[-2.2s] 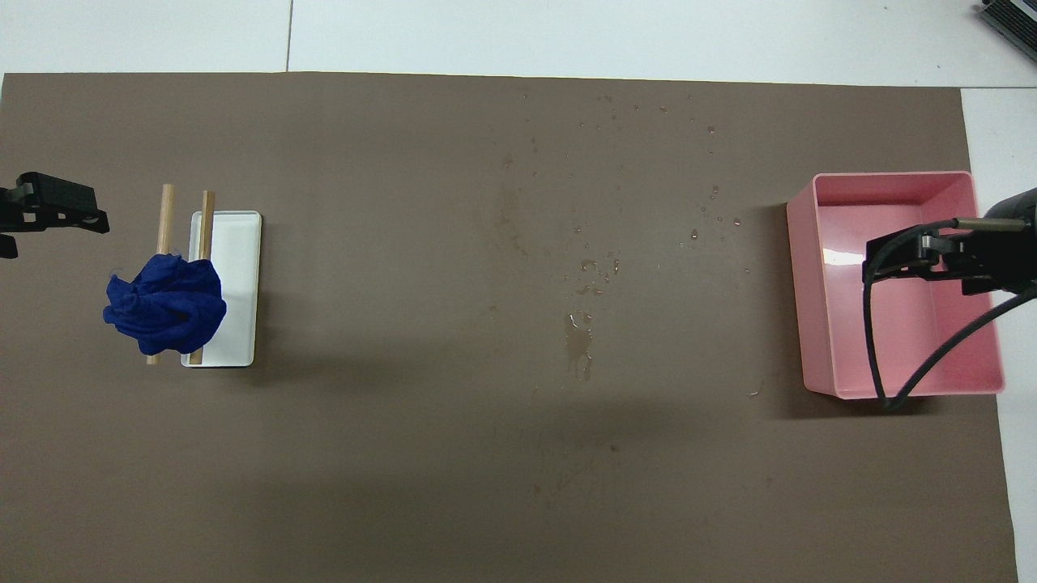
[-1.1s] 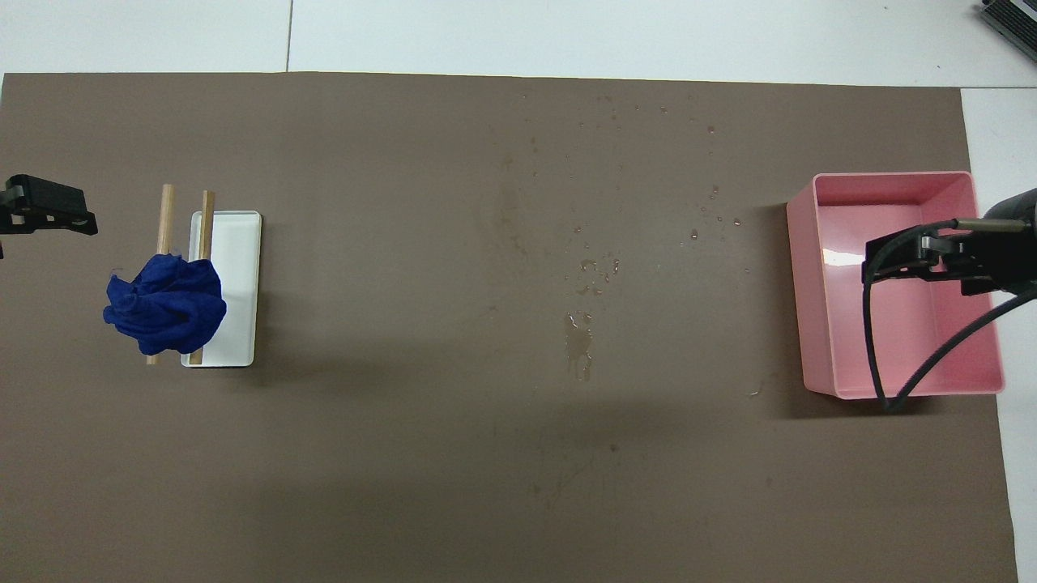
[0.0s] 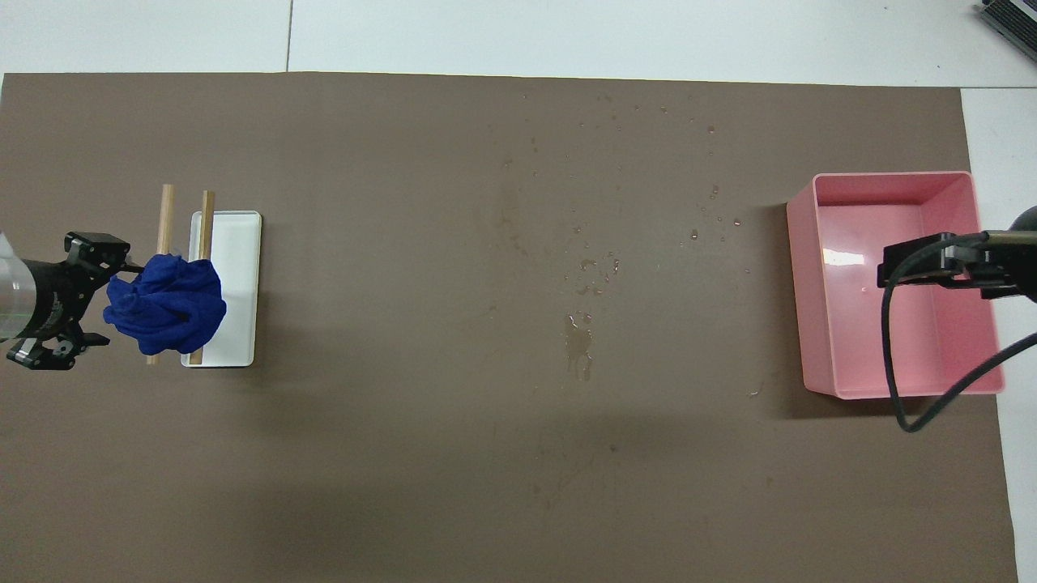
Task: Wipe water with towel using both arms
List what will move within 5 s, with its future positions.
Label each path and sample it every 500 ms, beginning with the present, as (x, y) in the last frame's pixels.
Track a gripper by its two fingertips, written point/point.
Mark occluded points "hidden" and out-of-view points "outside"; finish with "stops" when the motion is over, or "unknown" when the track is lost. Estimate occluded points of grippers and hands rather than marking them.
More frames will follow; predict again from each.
blue towel: (165, 303) (165, 303) (170, 303) (178, 302) (195, 298) (217, 288) (370, 266) (510, 294) (622, 331) (631, 326) (618, 291)
robot's left gripper: (132, 267)/(101, 334) (126, 254)/(110, 321) (149, 256)/(137, 322) (162, 264)/(150, 319) (171, 282)/(166, 300) (195, 264)/(193, 280) (343, 240)/(346, 257) (522, 279)/(528, 297) (603, 322)/(610, 342) (609, 309)/(618, 329) (595, 268)/(605, 288)
robot's right gripper: (982, 287)/(884, 277) (972, 272)/(877, 262) (962, 270)/(868, 260) (954, 276)/(861, 267) (945, 271)/(853, 263) (937, 274)/(846, 260) (807, 292)/(733, 241) (682, 299)/(643, 215) (627, 300)/(604, 217) (659, 317)/(631, 230) (699, 337)/(663, 249)

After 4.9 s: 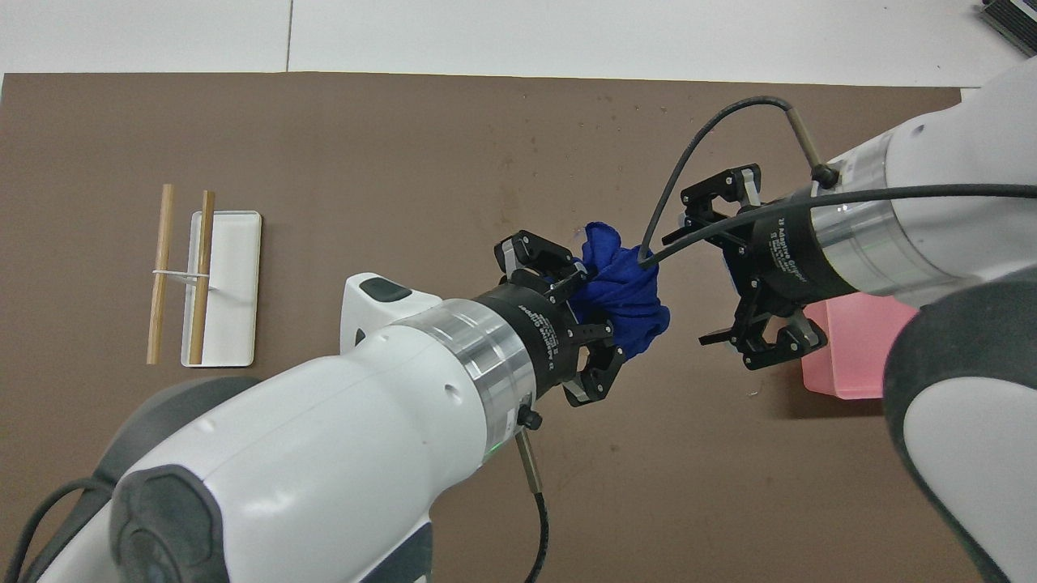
blue towel: (619, 295) (613, 284) (605, 279) (592, 269) (571, 244) (577, 217) (574, 212) (579, 234) (578, 259) (567, 348) (549, 430)
robot's left gripper: (597, 271)/(607, 291) (594, 266)/(605, 285) (594, 264)/(604, 283) (582, 251)/(595, 276) (471, 175)/(518, 266) (375, 181)/(377, 275) (250, 208)/(204, 281) (176, 237)/(98, 270) (156, 219)/(74, 247) (152, 232)/(66, 242) (161, 246)/(74, 253)
robot's right gripper: (706, 335)/(671, 245) (646, 339)/(616, 250) (611, 321)/(592, 252) (596, 296)/(588, 272) (589, 267)/(582, 243) (601, 234)/(594, 215) (592, 218)/(585, 203) (592, 245)/(586, 232) (584, 278)/(577, 265) (579, 369)/(570, 356) (573, 450)/(561, 439)

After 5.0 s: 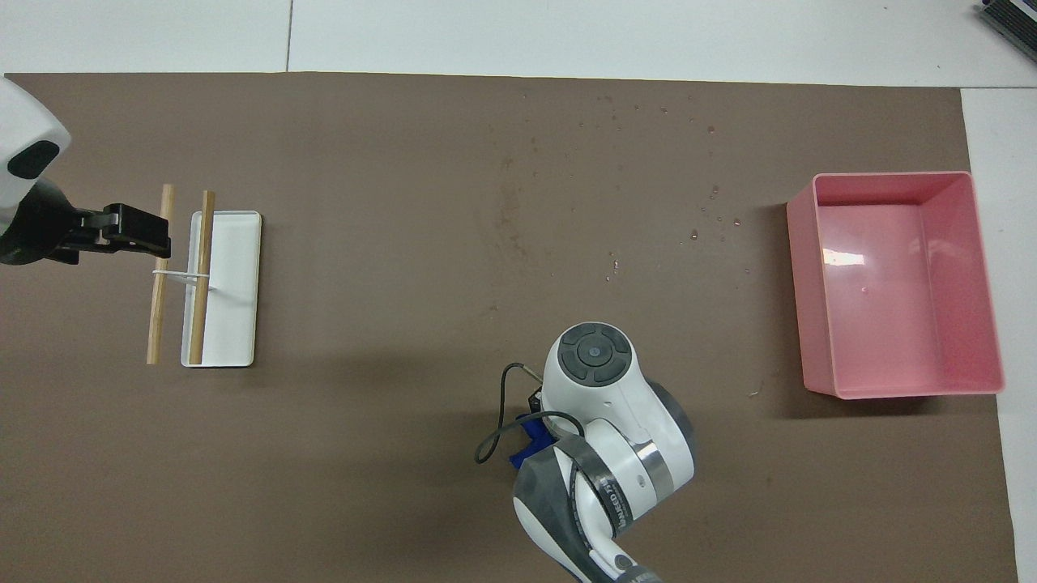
blue towel: (546, 432) (595, 394) (649, 368) (769, 352) (919, 332) (906, 359) (870, 351) stops
robot's left gripper: (161, 246)/(73, 253) (158, 248)/(71, 251) (155, 247)/(67, 249) (146, 247)/(55, 249) (139, 247)/(47, 250) stops
robot's right gripper: (571, 448)/(559, 437) (626, 415)/(611, 407) (667, 392)/(651, 386) (791, 341)/(772, 335) (931, 333)/(913, 327) (930, 355)/(899, 344) (971, 337)/(906, 315) (927, 295)/(850, 272) (925, 284)/(831, 263) (938, 276)/(845, 253) (943, 273)/(849, 260)

